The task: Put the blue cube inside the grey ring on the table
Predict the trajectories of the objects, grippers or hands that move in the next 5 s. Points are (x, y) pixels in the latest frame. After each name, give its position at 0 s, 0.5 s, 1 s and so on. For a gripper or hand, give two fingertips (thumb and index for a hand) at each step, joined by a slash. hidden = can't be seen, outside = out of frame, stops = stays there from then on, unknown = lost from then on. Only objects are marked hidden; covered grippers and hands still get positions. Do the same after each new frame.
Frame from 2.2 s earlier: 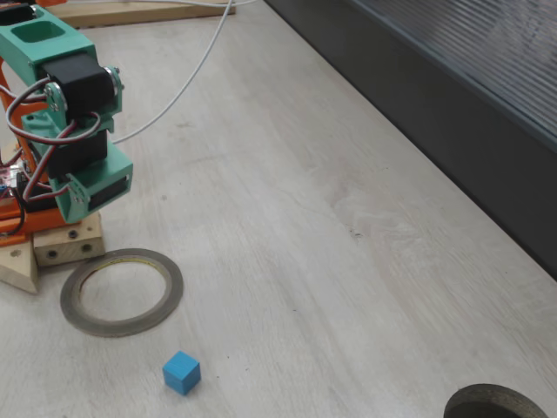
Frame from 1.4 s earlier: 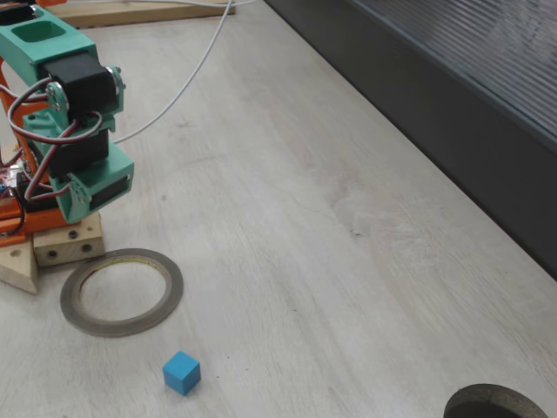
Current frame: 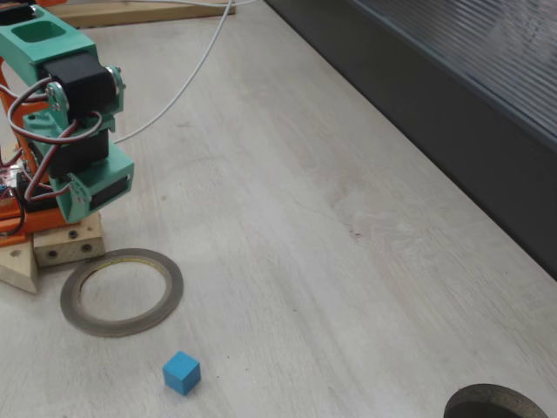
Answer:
human hand: outside outside outside outside outside (40, 16)/(48, 10) (55, 21)/(62, 13) (70, 24)/(78, 13) (75, 26)/(85, 13) (79, 30)/(87, 19) (71, 23)/(72, 14)
gripper: (84, 221)/(84, 221) (84, 222)/(84, 222) (98, 246)/(98, 246) (128, 288)/(128, 288) (136, 304)/(136, 304) (123, 373)/(123, 373) (109, 394)/(109, 394) (131, 389)/(130, 389) (149, 382)/(149, 382) (161, 409)/(161, 409) (161, 412)/(161, 412)

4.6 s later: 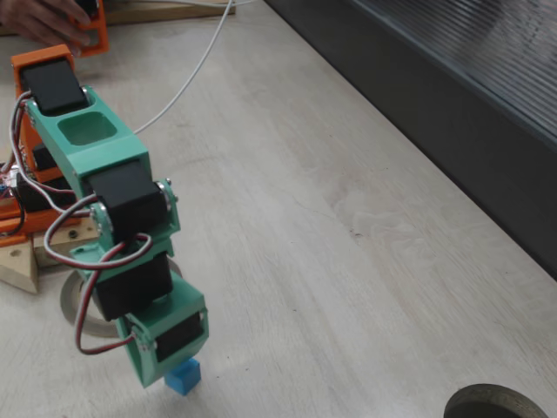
human hand: (80, 31)/(87, 20) (70, 22)/(70, 13) (68, 24)/(71, 37) (64, 23)/(68, 32) (72, 30)/(82, 27) (83, 39)/(97, 31) (90, 46)/(104, 44) (90, 49)/(104, 51) (91, 51)/(105, 57) (90, 50)/(103, 58) (87, 45)/(97, 52)
gripper: (161, 411)/(161, 411) (161, 412)/(161, 412) (161, 411)/(161, 411) (161, 410)/(153, 415) (147, 379)/outside (146, 378)/outside (151, 375)/outside (152, 375)/outside (148, 380)/outside (149, 385)/outside (148, 386)/(125, 400)

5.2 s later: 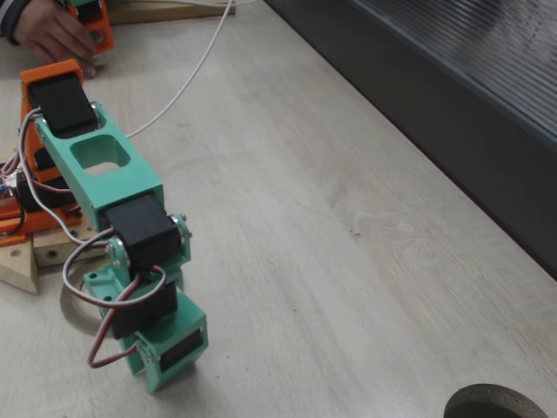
human hand: (85, 44)/(94, 50) (80, 30)/(89, 32) (74, 18)/(84, 16) (64, 14)/(76, 10) (56, 12)/(67, 9) (51, 11)/(61, 10) (49, 10)/(59, 10) outside outside outside outside
gripper: (148, 386)/(131, 396) (149, 385)/(131, 395) (151, 374)/(132, 385) (132, 339)/(115, 347) (110, 299)/(94, 307) (98, 276)/(82, 283) (91, 266)/(76, 273) (95, 281)/(80, 287) (101, 294)/(86, 301) (103, 299)/(88, 306) (103, 299)/(88, 306)

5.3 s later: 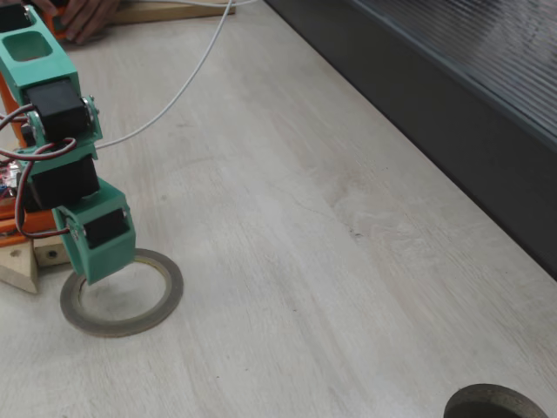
human hand: (57, 21)/(70, 37) (59, 17)/(70, 32) (66, 16)/(77, 31) (63, 16)/(77, 23) (59, 16)/(77, 14) (53, 10)/(71, 5) outside outside outside outside outside
gripper: (103, 299)/(88, 305) (103, 299)/(88, 305) (103, 299)/(83, 308) (99, 292)/(60, 308) (99, 292)/(60, 308) (108, 295)/(94, 301) (98, 274)/(98, 274) (83, 236)/(83, 237) stops

